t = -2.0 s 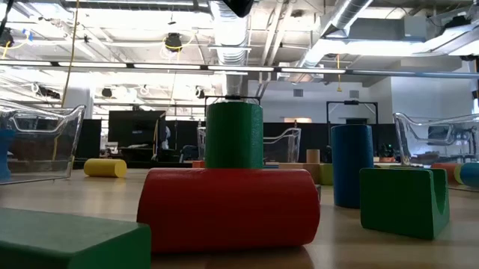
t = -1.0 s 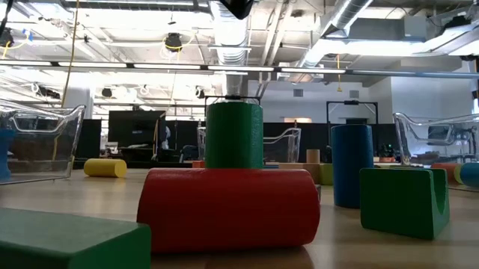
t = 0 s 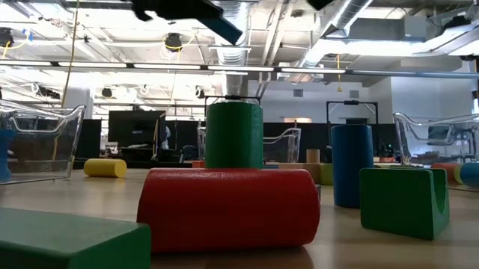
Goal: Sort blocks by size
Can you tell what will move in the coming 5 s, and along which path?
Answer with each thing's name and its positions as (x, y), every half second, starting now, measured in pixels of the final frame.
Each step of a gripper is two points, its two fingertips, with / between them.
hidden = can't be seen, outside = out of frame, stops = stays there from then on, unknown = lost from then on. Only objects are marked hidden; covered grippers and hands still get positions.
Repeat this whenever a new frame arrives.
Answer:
robot's left gripper: (221, 13)/(219, 14) (237, 77)/(238, 77) (244, 123)/(245, 124) (237, 131)/(238, 131) (234, 133)/(236, 133) (231, 132)/(234, 132) (230, 85)/(233, 82) (167, 39)/(162, 31) (128, 79)/(118, 75) (140, 138)/(128, 138) (139, 149)/(130, 151)
robot's right gripper: outside/(314, 6) outside outside outside outside outside outside outside outside/(277, 10) outside/(279, 9) outside/(292, 28)

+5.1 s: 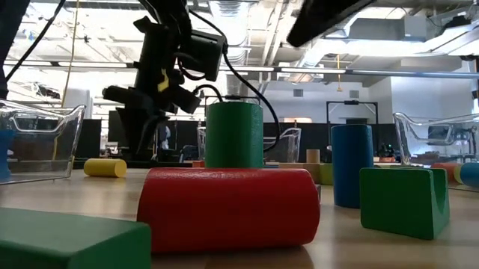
yellow cylinder block: (105, 167) (92, 167) (65, 166) (37, 165) (46, 165) (69, 165) (91, 166) (118, 166) (139, 166) (158, 167) (169, 167)
robot's left gripper: (136, 148)/(128, 150) (116, 158)/(105, 161) (125, 161)/(114, 165) (149, 114)/(146, 117) (113, 112)/(118, 112) (92, 129)/(91, 129) (104, 132)/(91, 130) (105, 147)/(90, 148) (143, 145)/(130, 148) (143, 172)/(135, 173) (171, 145)/(167, 145)
robot's right gripper: (316, 18)/(292, 43) (299, 34)/(282, 54) (293, 36)/(279, 55) (292, 33)/(278, 53) (292, 31)/(275, 51) (292, 31)/(275, 50) (299, 25)/(279, 47) (299, 26)/(279, 47) (299, 25)/(279, 47) (296, 29)/(277, 48) (302, 35)/(282, 53)

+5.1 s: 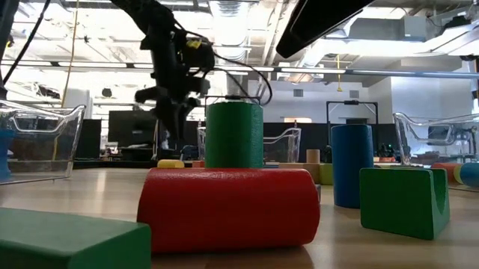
yellow cylinder block: (171, 167) (170, 167) (168, 167) (165, 167) (159, 166) (157, 165) (165, 136) hidden hidden hidden hidden
robot's left gripper: (179, 139)/(174, 139) (177, 156)/(170, 156) (174, 158)/(167, 159) (165, 172)/(157, 172) (163, 171)/(158, 171) (163, 171)/(157, 171) (167, 150)/(161, 149) (191, 69)/(186, 67) outside outside outside
robot's right gripper: (305, 33)/(284, 51) (306, 36)/(284, 52) (304, 38)/(283, 54) (304, 39)/(283, 54) (308, 36)/(285, 52) (307, 37)/(284, 53) (307, 37)/(285, 53) (305, 44)/(284, 57) (267, 56)/(261, 60) (221, 39)/(226, 44) outside

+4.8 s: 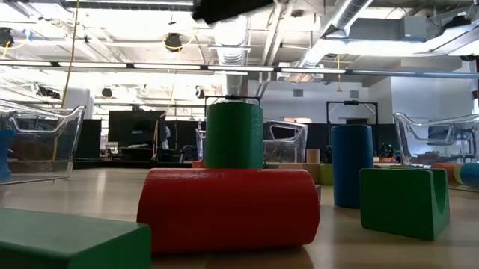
yellow cylinder block: hidden hidden hidden hidden hidden hidden hidden hidden (225, 1) (352, 12) (460, 48)
robot's right gripper: (195, 15)/(207, 19) outside outside outside outside outside outside outside (226, 21)/(233, 25) (371, 39)/(369, 41) outside

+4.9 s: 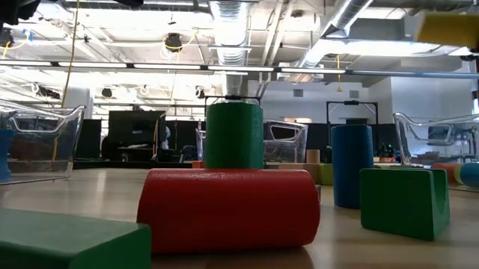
yellow cylinder block: (451, 30) (478, 85) hidden hidden hidden hidden hidden hidden hidden hidden hidden
robot's right gripper: outside/(476, 49) outside outside outside outside (449, 47)/(437, 52) (350, 68)/(351, 70) (317, 103)/(321, 104) (333, 148)/(336, 145) (331, 169)/(338, 168) (332, 174)/(337, 174)

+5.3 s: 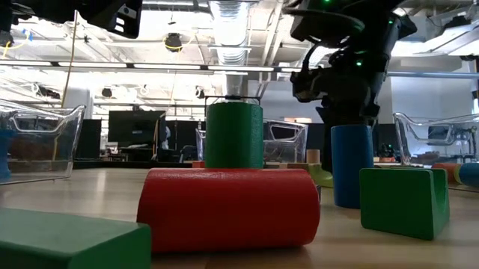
light green arch block: (329, 176) (328, 176) (326, 176) (322, 175) (305, 151) (279, 112) (235, 44) (212, 18) (222, 14) (217, 15) (213, 16)
robot's left gripper: outside outside outside outside outside (163, 12)/(142, 4) outside outside outside outside outside
robot's right gripper: (325, 171)/(330, 172) (323, 171)/(329, 171) (315, 202)/(323, 197) (315, 192)/(318, 190) (304, 175)/(305, 175) (266, 119)/(267, 122) (219, 41)/(221, 53) outside/(194, 17) outside/(203, 7) outside/(197, 10) outside/(195, 9)

